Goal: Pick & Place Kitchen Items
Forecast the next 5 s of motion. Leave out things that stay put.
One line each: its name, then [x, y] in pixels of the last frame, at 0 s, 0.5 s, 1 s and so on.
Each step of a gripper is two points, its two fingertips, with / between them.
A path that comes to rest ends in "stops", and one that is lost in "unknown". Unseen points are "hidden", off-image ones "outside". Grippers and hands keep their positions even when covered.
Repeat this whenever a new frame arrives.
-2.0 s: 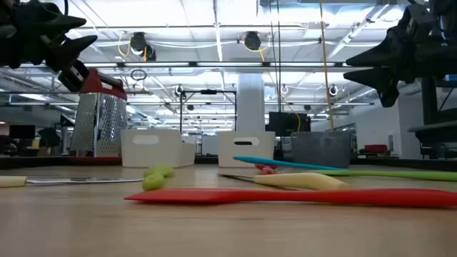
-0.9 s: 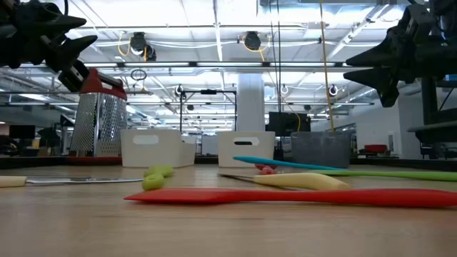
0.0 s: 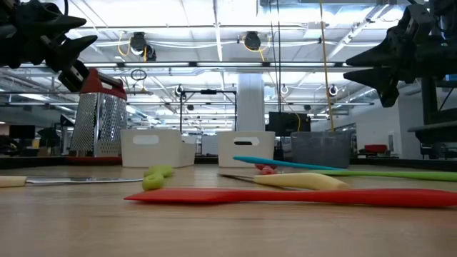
robot's left gripper: [94, 37]/[84, 23] [94, 37]/[84, 23] [101, 40]/[90, 30] [100, 40]/[90, 29] [114, 50]/[109, 40] [116, 49]/[112, 39] [116, 59]/[113, 50] [116, 65]/[114, 56] [116, 67]/[114, 58] stops
robot's right gripper: [345, 64]/[344, 76] [345, 64]/[344, 76] [344, 57]/[343, 69] [343, 62]/[342, 73] [342, 62]/[342, 73] [327, 60]/[325, 70] [305, 79]/[301, 82] [291, 101]/[280, 102] [294, 146]/[283, 142] [297, 170]/[289, 166] [288, 169]/[287, 168]

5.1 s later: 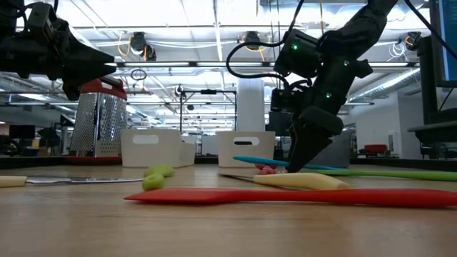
teal silicone spatula: [290, 164] [290, 164] [291, 164] [293, 164] [289, 130] [283, 87] [280, 85] [277, 83] [280, 83] [289, 85] [297, 86]
robot's left gripper: [116, 68]/[114, 60] [116, 68]/[114, 60] [116, 68]/[114, 60] [116, 68]/[114, 59] [116, 69]/[114, 59] [117, 49]/[114, 38] [132, 40]/[130, 28] [178, 25]/[179, 15] [221, 22]/[223, 16] [250, 43]/[252, 40] [250, 49]/[251, 47]
robot's right gripper: [286, 170]/[286, 169] [288, 171]/[288, 170] [289, 171]/[290, 171] [290, 170]/[290, 170] [282, 137]/[283, 138] [267, 83]/[267, 84] [263, 78]/[263, 79] [263, 78]/[263, 79] [274, 91]/[274, 92] [281, 90]/[280, 92] [286, 86]/[285, 88]

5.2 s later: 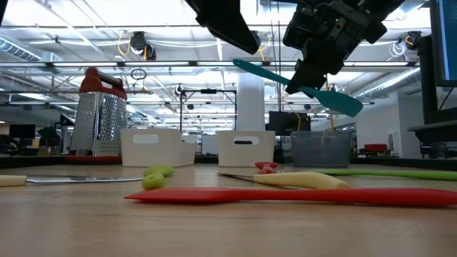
teal silicone spatula: [300, 87] [302, 86] [305, 85] [306, 83] [304, 79] [305, 77] [303, 75] [298, 75] [252, 97] [186, 81] [166, 63]
robot's left gripper: [258, 52]/[259, 50] [272, 61]/[273, 61] [270, 69]/[272, 69] [271, 70]/[273, 69] [269, 74]/[270, 73] [281, 73]/[283, 72] [282, 72]/[283, 72] [280, 74]/[280, 74] [238, 94]/[238, 94] [174, 78]/[175, 78] [161, 68]/[162, 69]
robot's right gripper: [287, 85]/[286, 87] [291, 91]/[290, 93] [292, 82]/[291, 85] [290, 78]/[290, 81] [287, 73]/[287, 75] [288, 72]/[287, 75] [288, 72]/[287, 74] [287, 72]/[286, 76] [284, 72]/[282, 87] [305, 88]/[303, 96] [314, 79]/[314, 79]

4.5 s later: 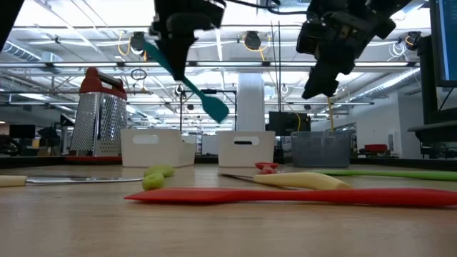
teal silicone spatula: [186, 81] [166, 63] [157, 99] [149, 127] [152, 132] [150, 138] stops
robot's left gripper: [174, 78]/[175, 78] [161, 68]/[162, 69] [156, 104]/[157, 105] [142, 127]/[143, 127] [147, 132]/[148, 132] [148, 131]/[154, 134] [150, 114]/[164, 119] [187, 72]/[199, 68] [198, 46]/[208, 38] [188, 54]/[192, 48] [139, 62]/[140, 54]
robot's right gripper: [305, 88]/[303, 96] [314, 79]/[314, 79] [332, 50]/[332, 50] [338, 48]/[338, 48] [338, 48]/[338, 48] [338, 48]/[338, 48] [340, 51]/[340, 51] [353, 67]/[353, 67] [342, 75]/[342, 75] [332, 62]/[331, 64] [335, 83]/[328, 90]

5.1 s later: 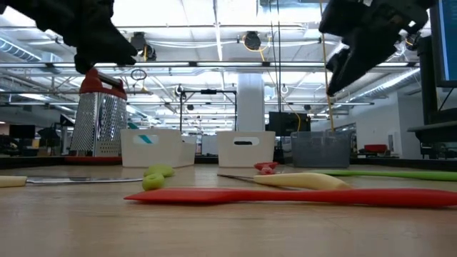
green silicone spatula: [383, 174] [383, 174] [383, 174] [383, 174] [383, 174] [383, 174] [383, 174] [381, 174] [364, 148] [328, 88] [291, 27]
robot's left gripper: [135, 63]/[136, 55] [129, 67]/[129, 60] [129, 66]/[130, 59] [132, 62]/[132, 54] [131, 61]/[131, 53] [131, 61]/[131, 53] [131, 61]/[131, 53] [131, 62]/[131, 54] [131, 62]/[131, 54] [131, 61]/[131, 53] [142, 43]/[142, 34]
robot's right gripper: [335, 88]/[327, 96] [396, 130]/[384, 137] [398, 132]/[386, 137] [376, 145]/[367, 147] [352, 170]/[347, 168] [360, 189]/[357, 186] [360, 191]/[360, 191] [345, 173]/[345, 173] [337, 170]/[337, 170] [317, 129]/[317, 130] [265, 10]/[265, 12]

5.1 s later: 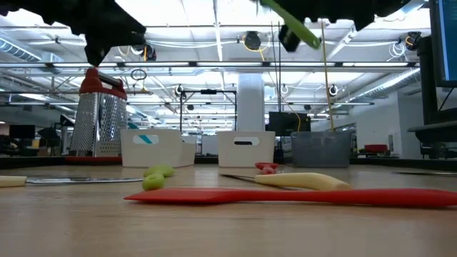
green silicone spatula: [284, 15] [281, 2] [278, 5] [277, 5] [279, 5] [281, 4] [282, 4] [283, 4] [284, 4] [287, 3] [290, 1]
robot's left gripper: [149, 38]/[148, 28] [178, 8]/outside outside outside outside outside outside outside outside outside outside

